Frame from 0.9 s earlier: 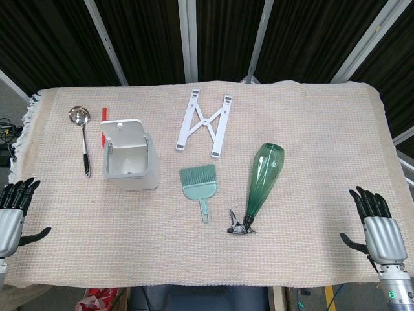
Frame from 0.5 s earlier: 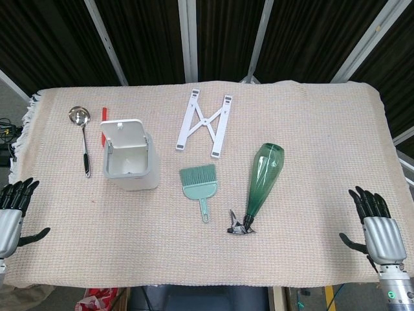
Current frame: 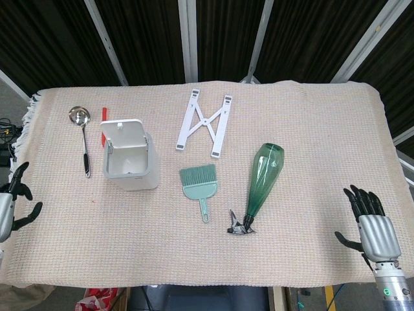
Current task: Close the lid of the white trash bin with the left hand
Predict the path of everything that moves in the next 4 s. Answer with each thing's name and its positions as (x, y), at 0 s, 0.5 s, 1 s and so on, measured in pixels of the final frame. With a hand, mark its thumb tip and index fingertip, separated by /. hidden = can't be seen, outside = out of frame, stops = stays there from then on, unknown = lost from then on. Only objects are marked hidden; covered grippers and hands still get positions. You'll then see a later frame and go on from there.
white trash bin lid: (124, 133) (124, 133) (124, 133) (124, 135) (125, 140) (126, 150) (127, 155) stops
left hand: (41, 203)/(28, 163) (57, 160)/(58, 127) (87, 135)/(96, 111) (111, 137)/(121, 119) (116, 151)/(128, 137) (112, 167)/(125, 156) (110, 176)/(123, 167) (113, 175)/(126, 165) (113, 172)/(127, 160)

